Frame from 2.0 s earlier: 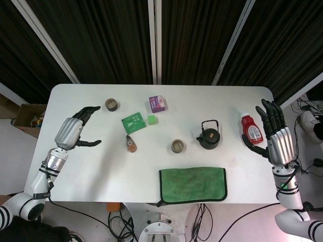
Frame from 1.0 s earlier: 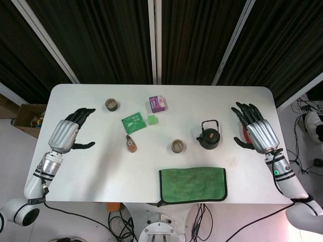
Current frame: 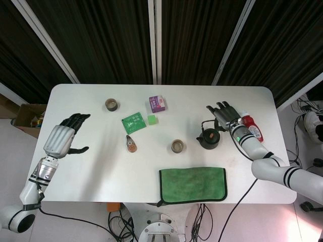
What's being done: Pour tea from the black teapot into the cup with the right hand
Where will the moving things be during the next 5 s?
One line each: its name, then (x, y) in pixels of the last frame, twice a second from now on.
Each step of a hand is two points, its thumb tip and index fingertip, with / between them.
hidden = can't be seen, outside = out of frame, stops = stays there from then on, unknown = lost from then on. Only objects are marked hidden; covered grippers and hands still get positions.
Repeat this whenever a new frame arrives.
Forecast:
right robot hand: (216, 121)/(207, 106) (211, 123)/(202, 110) (210, 124)/(201, 109) (210, 125)/(201, 111) (212, 131)/(200, 117) (209, 127)/(199, 111) (207, 138)/(202, 117) (204, 143)/(201, 120) (203, 143)/(205, 129) (202, 143)/(208, 134) (202, 143)/(209, 136)

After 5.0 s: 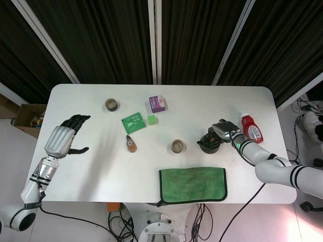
black teapot: (210, 142) (210, 142) (208, 142) (208, 142) (208, 142) (208, 143) (208, 143) (208, 142) (211, 139) (212, 137) (207, 135)
right robot hand: (202, 143)/(209, 136) (200, 145)/(207, 138) (199, 145)/(206, 138) (199, 145)/(206, 138) (199, 144)/(206, 138) (199, 143)/(206, 138) (200, 141)/(206, 136) (200, 140)/(207, 135) (202, 139)/(207, 134) (203, 138)/(208, 133) (200, 136)/(205, 132)

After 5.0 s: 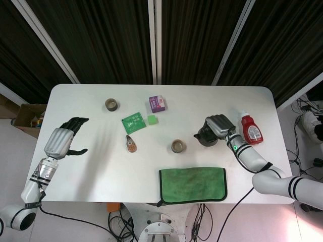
black teapot: (207, 135) (200, 136) (198, 135) (196, 135) (193, 135) (191, 135) (190, 135) (190, 135) (190, 135) (190, 135) (188, 134)
right robot hand: (200, 136)/(205, 132) (194, 136)/(198, 131) (191, 136)/(194, 131) (188, 136)/(191, 132) (185, 137)/(186, 133) (183, 137)/(183, 133) (183, 138)/(182, 133) (183, 138)/(183, 133) (183, 138)/(182, 133) (183, 138)/(182, 133) (180, 136)/(181, 132)

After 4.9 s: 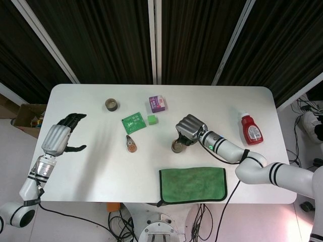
black teapot: (188, 135) (185, 134) (202, 135) (207, 137) stops
right robot hand: (180, 137)/(181, 133) (178, 133)/(181, 128) (195, 135)/(200, 130) (201, 136)/(205, 131) (201, 138)/(205, 134) (201, 138)/(205, 134) (201, 138)/(205, 134) (201, 138)/(204, 134) (202, 138)/(204, 133) (203, 138)/(203, 129) (206, 138)/(198, 110)

